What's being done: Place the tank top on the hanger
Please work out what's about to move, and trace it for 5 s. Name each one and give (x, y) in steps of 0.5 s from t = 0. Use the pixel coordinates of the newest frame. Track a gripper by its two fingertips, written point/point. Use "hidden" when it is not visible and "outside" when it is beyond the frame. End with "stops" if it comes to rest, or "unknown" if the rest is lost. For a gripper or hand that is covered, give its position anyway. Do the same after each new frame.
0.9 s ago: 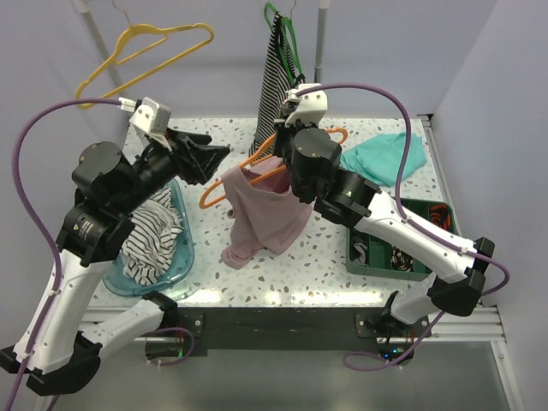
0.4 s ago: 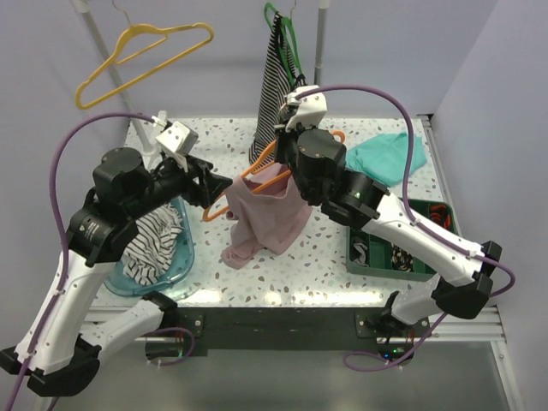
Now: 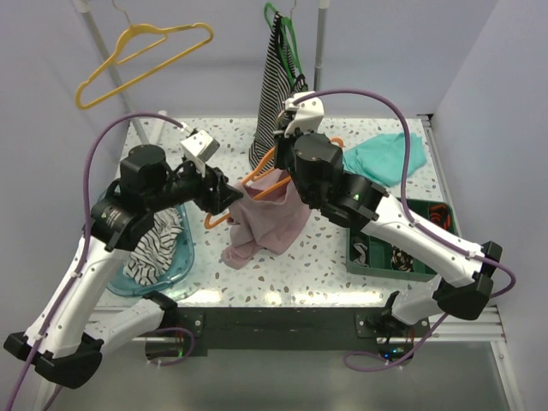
orange hanger: (274, 177) (275, 180) (266, 188) (235, 182) (196, 143) (206, 115) (217, 98) (222, 73) (224, 64) stops
pink tank top: (266, 217) (266, 219) (265, 221) (253, 211) (219, 179) (204, 156) (218, 148) (225, 130) (232, 119) stops
robot's left gripper: (229, 179)/(242, 192) (247, 195)/(248, 196) (240, 206)/(241, 207) (215, 210)/(217, 211) (161, 149)/(163, 150) (201, 142)/(203, 142) (210, 113)/(212, 114) (205, 79)/(207, 79) (210, 80)/(212, 80) (212, 84)/(215, 84) (190, 65)/(226, 76)
robot's right gripper: (276, 132)/(277, 132) (277, 135)/(278, 135) (265, 150)/(290, 144) (292, 162)/(330, 155) (312, 162)/(351, 156) (310, 167)/(348, 161) (297, 198)/(331, 189) (297, 198)/(331, 189) (301, 198)/(335, 189) stops

